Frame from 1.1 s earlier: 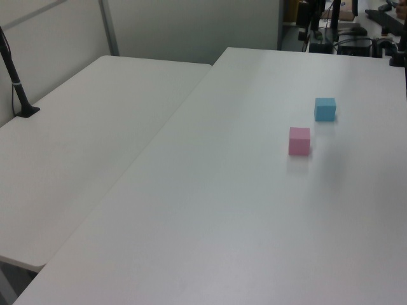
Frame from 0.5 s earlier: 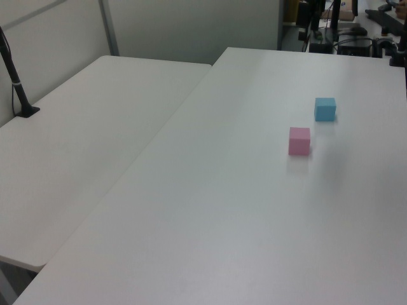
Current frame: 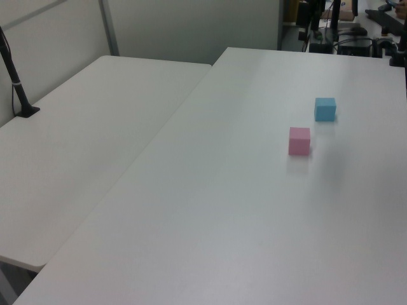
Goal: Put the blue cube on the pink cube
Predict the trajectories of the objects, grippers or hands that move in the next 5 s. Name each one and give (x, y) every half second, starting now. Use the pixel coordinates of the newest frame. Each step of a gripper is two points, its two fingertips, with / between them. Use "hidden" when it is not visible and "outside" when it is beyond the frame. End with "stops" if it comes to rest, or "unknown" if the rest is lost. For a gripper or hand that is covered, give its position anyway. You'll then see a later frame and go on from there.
blue cube: (325, 109) (325, 109) (325, 109) (325, 109) (325, 110) (325, 110) (324, 99) (308, 103) (296, 123) stops
gripper: (314, 31)/(302, 41) (318, 30)/(316, 41) (333, 47)/(334, 56) (330, 77)/(331, 89) (326, 94)/(326, 106) (325, 105)/(326, 114) (324, 93)/(325, 99) (309, 97)/(307, 105) (297, 116)/(295, 125) (297, 113)/(295, 127) (304, 88)/(300, 104)

